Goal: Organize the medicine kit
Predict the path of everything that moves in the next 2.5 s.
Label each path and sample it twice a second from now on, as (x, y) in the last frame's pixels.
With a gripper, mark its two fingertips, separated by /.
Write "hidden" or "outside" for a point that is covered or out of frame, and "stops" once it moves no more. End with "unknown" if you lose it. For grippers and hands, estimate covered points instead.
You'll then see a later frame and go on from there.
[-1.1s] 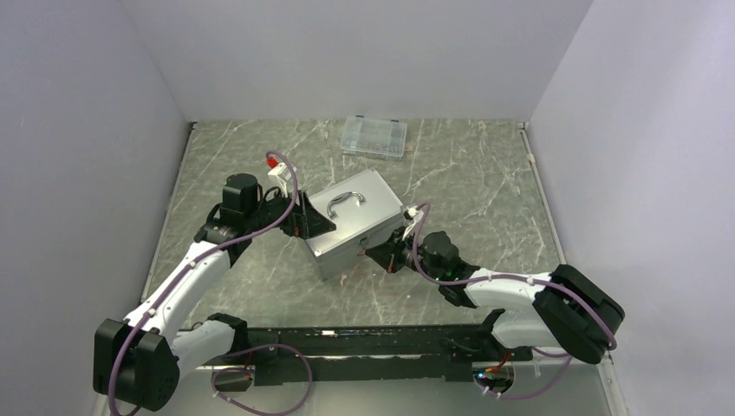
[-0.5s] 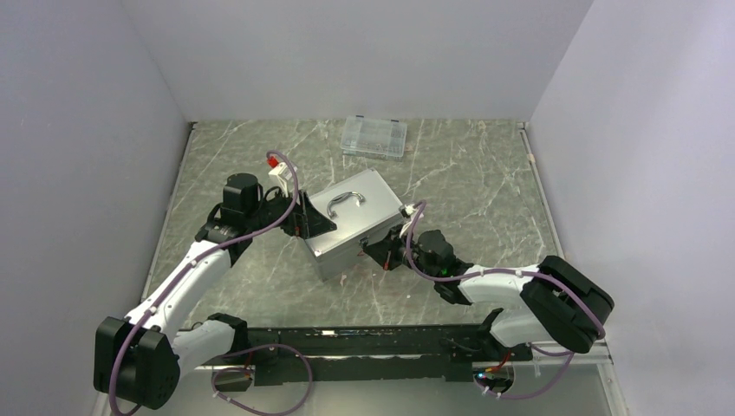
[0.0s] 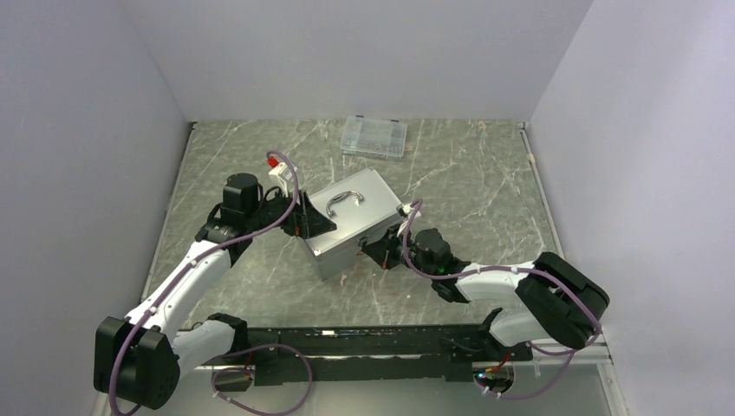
robot's left gripper: (319, 220)/(335, 226) (316, 221)/(334, 227) (302, 218)/(324, 225) (269, 218)/(299, 226) (250, 230)/(283, 234) (248, 232)/(281, 235)
robot's right gripper: (363, 247)/(363, 247) (369, 249)/(371, 248) (380, 248)/(401, 238) (401, 233)/(433, 227) (425, 219)/(461, 219) (434, 220)/(471, 223)

